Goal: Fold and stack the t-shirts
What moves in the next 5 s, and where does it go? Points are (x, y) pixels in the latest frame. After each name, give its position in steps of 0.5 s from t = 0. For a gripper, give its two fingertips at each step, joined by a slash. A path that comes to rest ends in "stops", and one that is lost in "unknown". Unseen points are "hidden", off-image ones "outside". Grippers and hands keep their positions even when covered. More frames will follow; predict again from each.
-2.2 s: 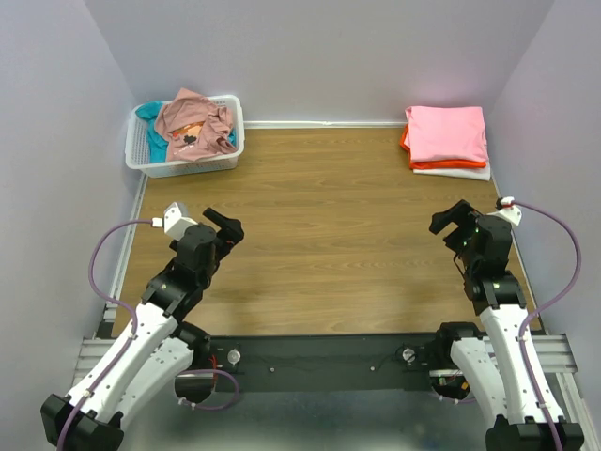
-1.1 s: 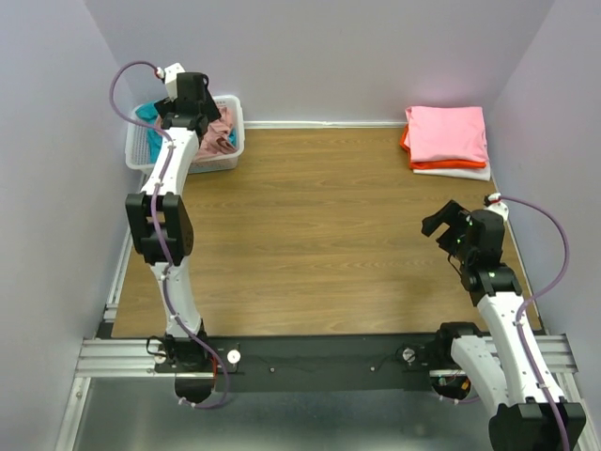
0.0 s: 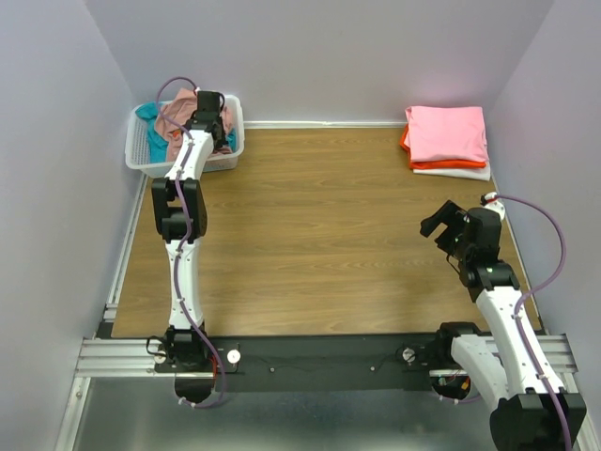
dusty pink printed t-shirt: (193, 128) (196, 123) (213, 113) (265, 141) (333, 193) (344, 248) (334, 259) (329, 258) (329, 256) (331, 253) (334, 251)
robot's left gripper: (213, 145)/(213, 145) (199, 104)/(199, 104) (204, 58)/(204, 58) (238, 28)/(238, 28) (316, 63)/(316, 63) (280, 166)/(280, 166) (217, 197)/(245, 183) (222, 236)/(249, 224) (245, 247)/(270, 240) (247, 250)/(264, 245) (250, 247)/(262, 243)
robot's right gripper: (425, 221)/(450, 238) (423, 222)/(449, 239) (423, 221)/(448, 237) (424, 220)/(449, 236) (426, 219)/(451, 235) (425, 221)/(451, 237) (405, 232)/(430, 244) (338, 274)/(364, 272) (354, 265)/(383, 273) (371, 248)/(398, 260) (375, 244)/(402, 256)

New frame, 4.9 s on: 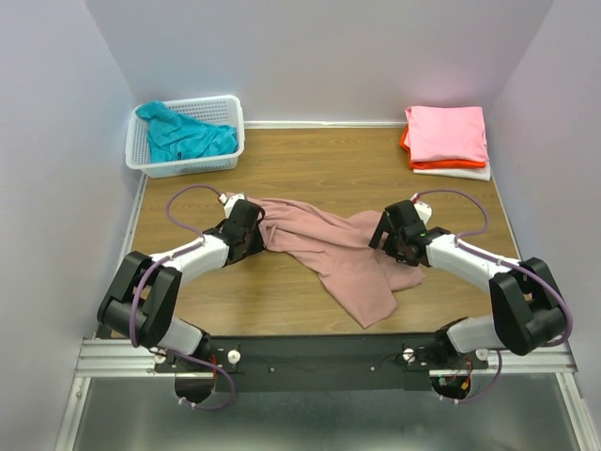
dusty pink printed t-shirt: (334, 251) (334, 251) (334, 251) (331, 250) (330, 250) (330, 250) (330, 246) (333, 225) (336, 203) (332, 191) (315, 192)
robot's left gripper: (250, 248)/(261, 244) (262, 248)/(269, 247) (251, 253)/(251, 253) (210, 235)/(210, 235) (206, 236)/(206, 236) (208, 235)/(208, 235) (208, 235)/(208, 235) (209, 228)/(209, 228) (213, 176)/(213, 176) (179, 128)/(179, 128) (99, 124)/(99, 124)
robot's right gripper: (375, 244)/(402, 256) (375, 244)/(403, 255) (377, 243)/(404, 255) (379, 239)/(407, 250) (370, 265)/(397, 272) (381, 302)/(405, 313) (389, 307)/(391, 308) (393, 265)/(393, 265) (417, 178)/(417, 178) (475, 96)/(475, 96) outside

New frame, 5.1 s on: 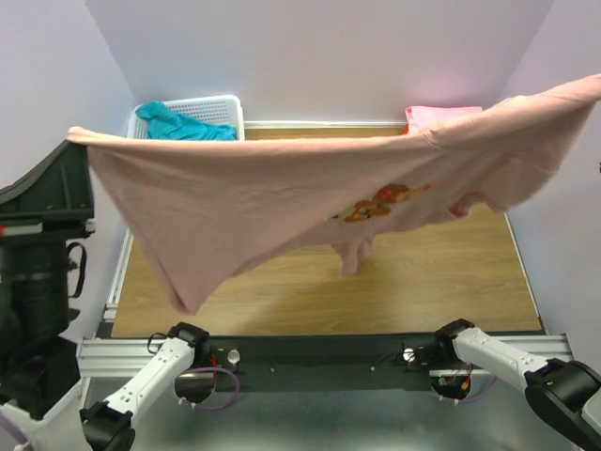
dusty pink printed t-shirt: (312, 193) (325, 237) (325, 255) (314, 268) (314, 268) (320, 265) (327, 260) (331, 256) stops
robot's left gripper: (78, 130)/(78, 130) (149, 87)/(149, 87) (206, 182)/(232, 171) (207, 194)/(233, 182) (210, 209)/(236, 197) (217, 210)/(243, 200) (229, 204)/(253, 195) (237, 192)/(262, 184) (250, 168)/(275, 162) (249, 177)/(274, 172) (248, 178)/(273, 174)
robot's right gripper: outside (522, 26)/(522, 26) (377, 155)/(403, 150) (375, 161)/(405, 160) (358, 200)/(385, 203) (360, 203)/(386, 207) (384, 198)/(410, 205) (382, 188)/(409, 193) (372, 171)/(397, 175) (370, 173)/(395, 175) (380, 175)/(406, 176)

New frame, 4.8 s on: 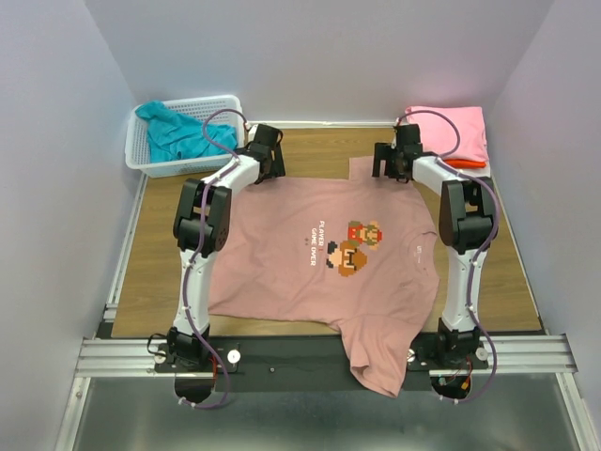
dusty pink printed t-shirt: (331, 256) (332, 255) (333, 254) (334, 253) (334, 250) (334, 240) (334, 231) stops
robot's left gripper: (248, 178)/(273, 174) (248, 178)/(273, 173) (249, 170)/(275, 165) (255, 184)/(282, 180) (255, 185)/(280, 181) (255, 175)/(279, 170) (257, 167)/(281, 162) (250, 159)/(278, 152) (236, 243)/(263, 233) (224, 260)/(249, 245) (222, 263)/(247, 247)
robot's right gripper: (375, 174)/(401, 176) (384, 175)/(411, 176) (384, 169)/(411, 168) (380, 179)/(407, 180) (376, 172)/(401, 171) (370, 152)/(394, 150) (369, 144)/(394, 139) (375, 137)/(402, 133) (341, 244)/(369, 242) (328, 313)/(356, 305) (334, 321)/(362, 312)

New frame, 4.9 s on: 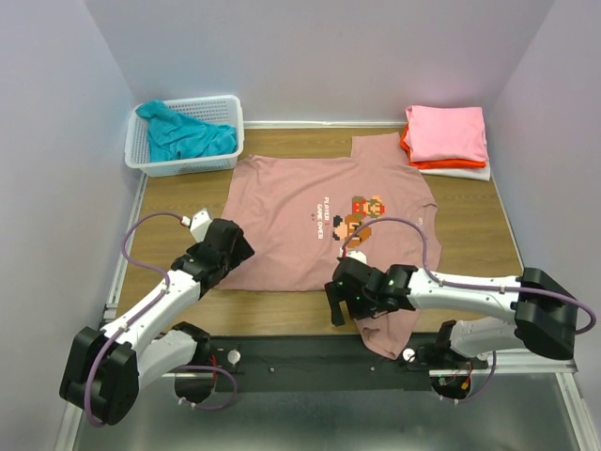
dusty pink printed t-shirt: (334, 231) (334, 231) (333, 232) (333, 232) (333, 232) (333, 232) (333, 232) (333, 232) (333, 231) (333, 226) (331, 217)
robot's left gripper: (222, 263)/(247, 247) (221, 264)/(247, 248) (220, 264)/(246, 248) (218, 274)/(237, 258) (221, 271)/(239, 253) (235, 286)/(250, 271) (243, 276)/(245, 274) (244, 276)/(244, 276) (242, 278)/(242, 278) (246, 264)/(246, 264) (245, 241)/(245, 241)
robot's right gripper: (334, 320)/(362, 311) (322, 326)/(349, 315) (313, 331)/(340, 319) (345, 345)/(372, 334) (356, 353)/(383, 340) (359, 355)/(385, 341) (360, 356)/(387, 342) (365, 359)/(384, 346) (379, 341)/(379, 341) (374, 287)/(374, 287) (388, 243)/(388, 243)

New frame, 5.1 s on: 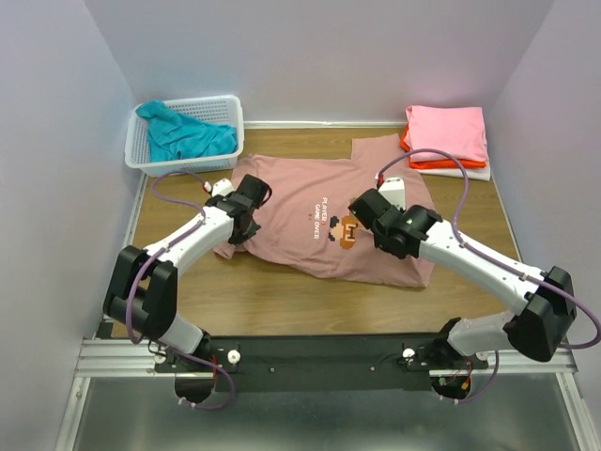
dusty pink printed t-shirt: (331, 215) (331, 208) (331, 204) (331, 202) (331, 202) (331, 202) (328, 210) (323, 223) (320, 227) stops
robot's left gripper: (244, 236)/(244, 236) (244, 218)/(244, 218) (246, 204)/(246, 204) (235, 191)/(259, 183) (226, 210)/(253, 201) (239, 221)/(264, 213) (228, 229)/(253, 218) (216, 263)/(242, 248) (225, 234)/(251, 219) (228, 249)/(254, 236) (231, 225)/(257, 214)
robot's right gripper: (390, 235)/(390, 235) (392, 208)/(392, 208) (395, 191)/(395, 191) (394, 181)/(394, 181) (385, 187)/(416, 189) (376, 237)/(405, 242) (383, 249)/(412, 257) (388, 260)/(417, 270) (373, 235)/(401, 244) (362, 229)/(388, 237) (362, 225)/(388, 233)

